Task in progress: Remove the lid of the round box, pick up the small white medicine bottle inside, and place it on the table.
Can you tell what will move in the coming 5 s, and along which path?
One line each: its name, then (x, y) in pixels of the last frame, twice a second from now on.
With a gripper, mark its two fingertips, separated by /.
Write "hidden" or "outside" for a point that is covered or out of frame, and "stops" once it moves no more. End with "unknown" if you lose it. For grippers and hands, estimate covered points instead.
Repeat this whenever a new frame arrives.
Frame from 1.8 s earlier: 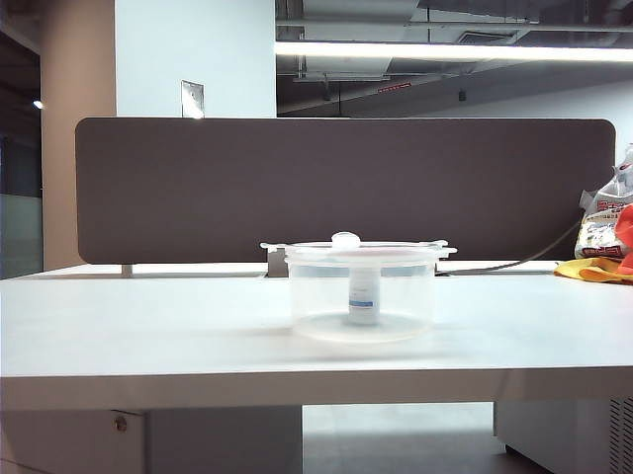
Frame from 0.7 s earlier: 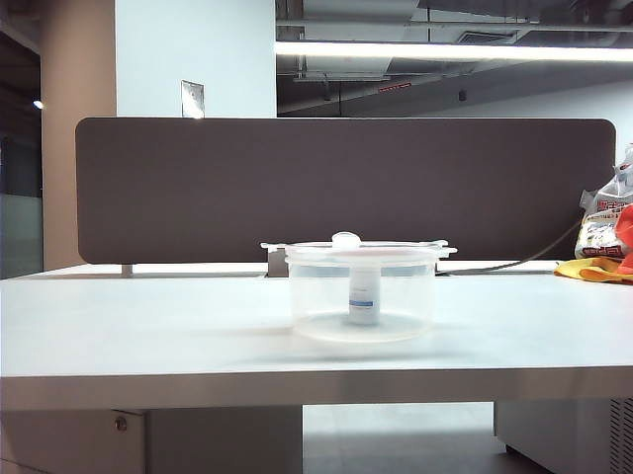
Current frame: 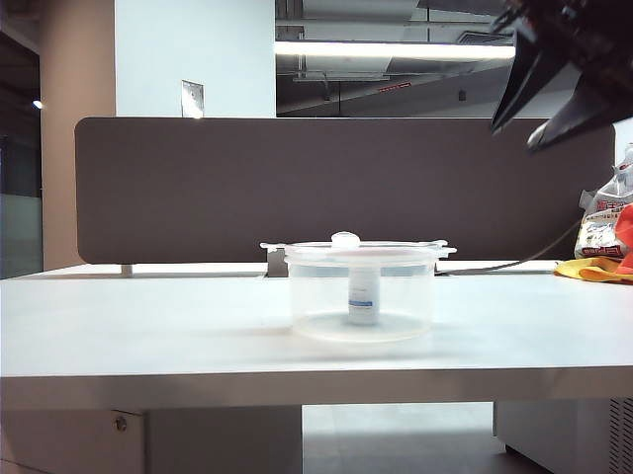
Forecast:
clear round lid with tabs: (359, 249) (359, 249) (359, 249) (359, 249) (359, 249) (352, 248) (346, 248) stops
clear round plastic box: (362, 295) (362, 295) (362, 295) (362, 295) (362, 295) (354, 294) (346, 293) stops
small white medicine bottle: (364, 292) (364, 292) (364, 292) (364, 292) (364, 292) (358, 292) (352, 291) stops
robot's left gripper: outside outside outside outside outside outside (201, 36)/(213, 28) (212, 92)/(254, 63) (230, 177)/(262, 143) (237, 230)/(265, 197) (252, 242)/(269, 219)
robot's right gripper: (491, 131)/(526, 153) (436, 219)/(479, 267) (432, 231)/(462, 268) (424, 223)/(448, 253) (427, 245)/(452, 275) (436, 257)/(442, 265) (424, 237)/(441, 257) (421, 211)/(446, 242) (422, 207)/(445, 236) (421, 243)/(445, 271) (420, 234)/(443, 261)

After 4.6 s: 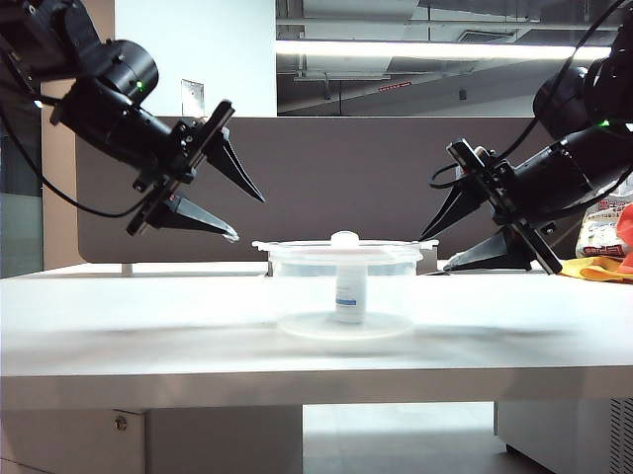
clear round lid with tabs: (345, 248) (345, 248) (345, 248) (345, 248) (345, 248) (345, 248) (344, 241) (341, 228) (351, 207) (415, 172) (510, 189)
robot's left gripper: (240, 235)/(266, 202) (254, 238)/(272, 213) (255, 242)/(271, 218) (248, 263)/(275, 226) (255, 258)/(273, 233) (263, 254)/(279, 231) (269, 244)/(273, 239) (272, 236)/(275, 231) (291, 199)/(293, 195) (351, 152)/(354, 147) (361, 138)/(376, 107)
robot's right gripper: (420, 240)/(443, 268) (421, 234)/(441, 257) (419, 231)/(439, 256) (418, 229)/(437, 254) (419, 232)/(433, 250) (421, 235)/(430, 247) (419, 240)/(422, 244) (415, 233)/(417, 237) (416, 198)/(418, 201) (479, 176)/(480, 179) (515, 138)/(516, 140)

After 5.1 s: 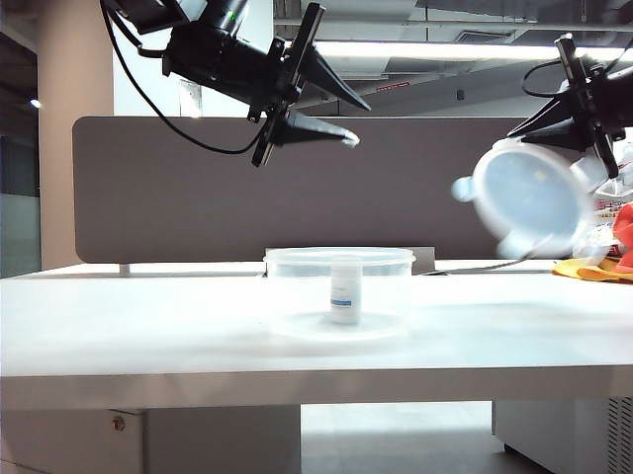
clear round lid with tabs: (530, 196) (500, 198) (516, 253) (499, 295) (503, 300) stops
robot's left gripper: (362, 134)/(374, 107) (369, 110)/(381, 76) (365, 124)/(389, 47) (344, 55)/(367, 0) (256, 28)/outside outside outside outside outside outside outside
robot's right gripper: (511, 135)/(512, 137) (517, 128)/(517, 130) (511, 114)/(525, 146) (489, 99)/(492, 112) (415, 27)/(416, 31) outside outside (393, 43)/(395, 43) (358, 204)/(379, 205) (327, 210)/(373, 214) (323, 242)/(369, 247)

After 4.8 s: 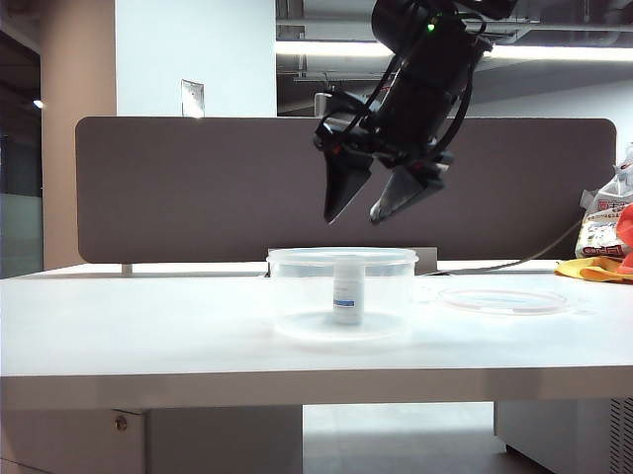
clear round plastic box: (342, 293) (342, 293) (342, 293) (342, 293) (342, 293) (348, 293) (371, 290) (379, 289) (369, 289) (348, 290) (334, 290)
small white medicine bottle: (348, 291) (348, 291) (348, 291) (341, 291) (349, 250) (371, 220) (411, 205) (461, 205) (458, 236) (443, 262) (441, 275)
robot's right gripper: (324, 219)/(370, 224) (321, 244)/(368, 250) (316, 255)/(362, 262) (328, 273)/(351, 276) (323, 239)/(346, 243) (381, 216)/(402, 216) (400, 183)/(421, 186) (462, 192)/(484, 193) (449, 227)/(470, 231) (420, 235)/(439, 239) (429, 270)/(448, 272)

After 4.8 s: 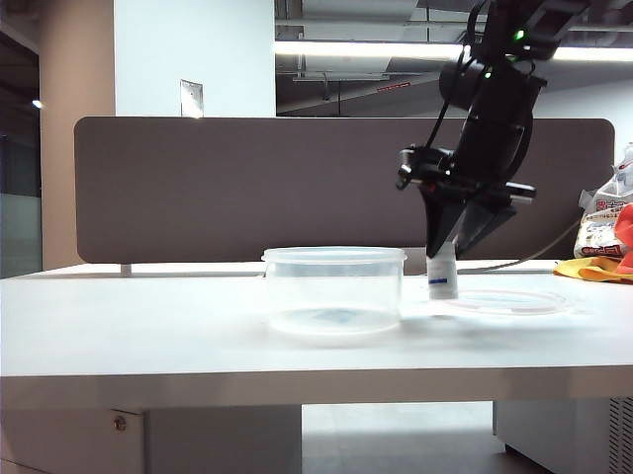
small white medicine bottle: (441, 271) (441, 281) (441, 288) stops
robot's left gripper: outside outside outside (61, 26)/(100, 5) outside/(11, 49) outside outside outside outside outside outside
robot's right gripper: (431, 258)/(450, 260) (420, 271)/(459, 275) (424, 220)/(460, 225) (474, 138)/(516, 145) (584, 158)/outside outside outside outside outside stops

